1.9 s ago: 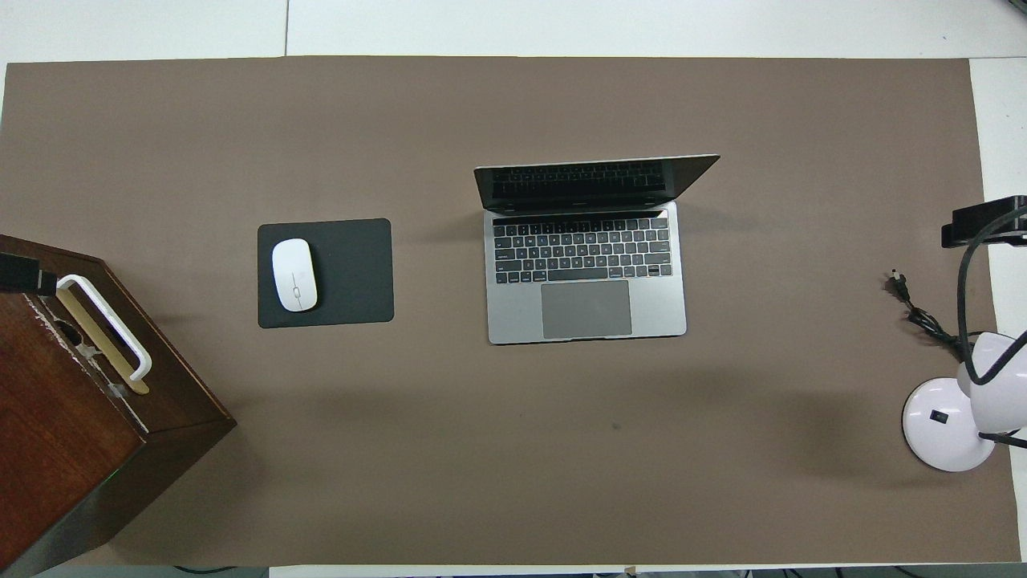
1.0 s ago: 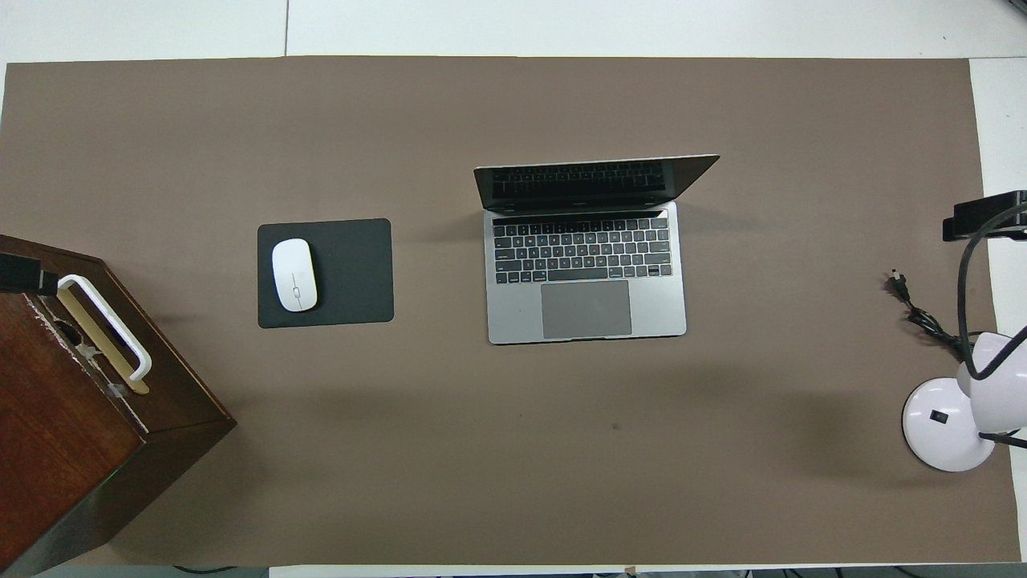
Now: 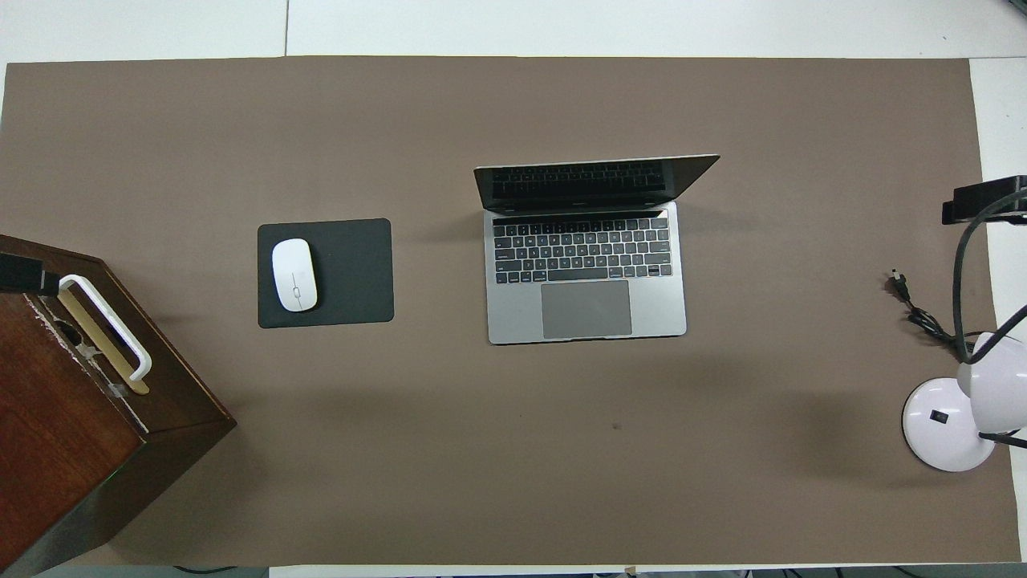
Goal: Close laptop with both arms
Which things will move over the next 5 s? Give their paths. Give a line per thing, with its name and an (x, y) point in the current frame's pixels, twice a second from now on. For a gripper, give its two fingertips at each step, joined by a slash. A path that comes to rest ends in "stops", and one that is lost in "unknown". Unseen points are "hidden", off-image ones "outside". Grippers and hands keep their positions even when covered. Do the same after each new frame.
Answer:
robot's left gripper: (52, 288)/outside (47, 289)/outside (26, 290)/(21, 291) (40, 283)/(39, 283) (145, 272)/(145, 272) (252, 298)/(252, 298) (357, 314)/(356, 314) (432, 302)/(431, 302) (466, 299)/(465, 299) (488, 303)/(487, 303) (505, 307)/(504, 307)
robot's right gripper: outside/(952, 211) outside/(952, 211) outside/(952, 211) outside/(971, 204) (1013, 165)/(1012, 165) (989, 112)/(988, 112) (937, 47)/(936, 46) (807, 46)/(807, 46) (733, 66)/(732, 66) (643, 95)/(643, 95) (619, 126)/(618, 126)

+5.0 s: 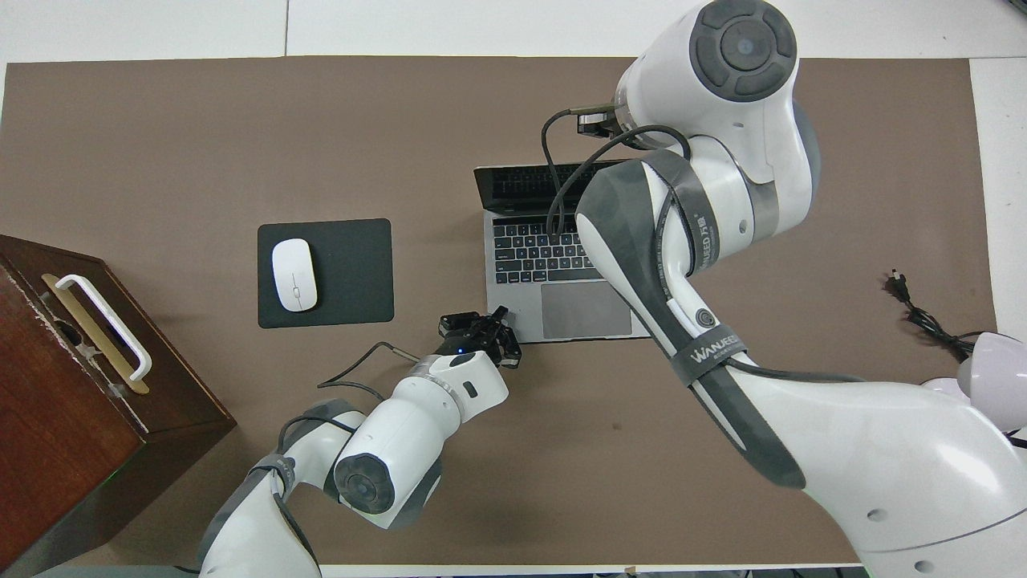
silver laptop: (589, 249) (589, 256) (589, 269) stops
robot's right gripper: (618, 126)/(618, 126) (609, 182)/(609, 182) (623, 220)/(622, 220) (619, 251)/(618, 251) (617, 259)/(616, 259) (616, 260)/(615, 259) (613, 261)/(613, 261) (610, 263)/(609, 263) (610, 263)/(609, 263) (610, 261)/(609, 261) (651, 207)/(651, 207)

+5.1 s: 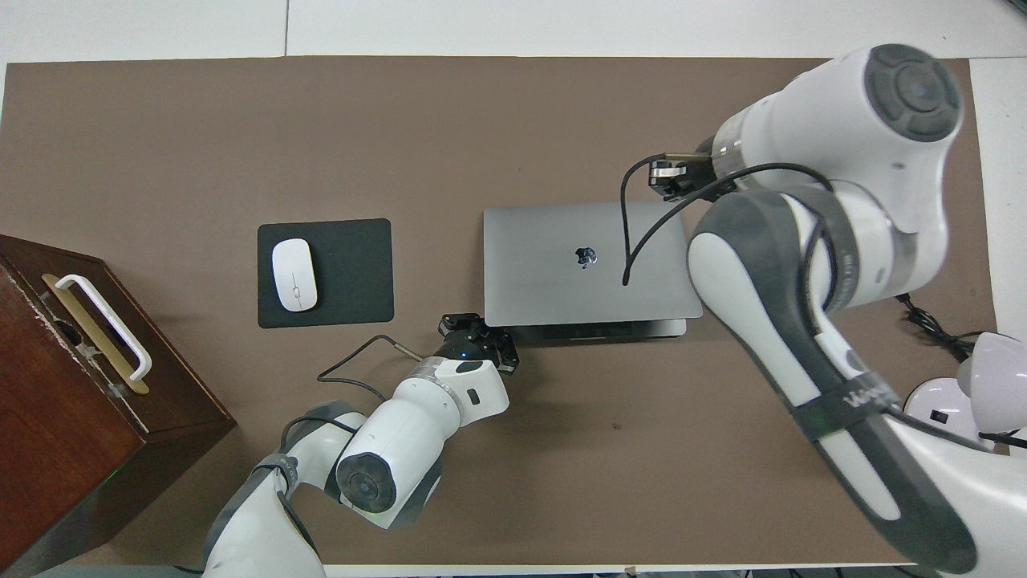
robot's left gripper: (505, 313)/(505, 312) (503, 311)/(503, 311) (502, 310)/(501, 310) (486, 315)/(485, 315) (460, 339)/(459, 339) (390, 347)/(389, 347) (311, 331)/(295, 329) (256, 316)/(185, 315) (178, 297)/(100, 306) (94, 262)/(8, 278) (119, 254)/(37, 270)
robot's right gripper: (687, 183)/(686, 183) (849, 155)/(811, 156) (994, 181)/(909, 185) outside/(938, 181) outside/(947, 177) (1024, 188)/(928, 184) (1008, 204)/(914, 200) (1002, 210)/(909, 206) (1008, 218)/(916, 213) (1008, 224)/(918, 219) (1007, 228)/(918, 223)

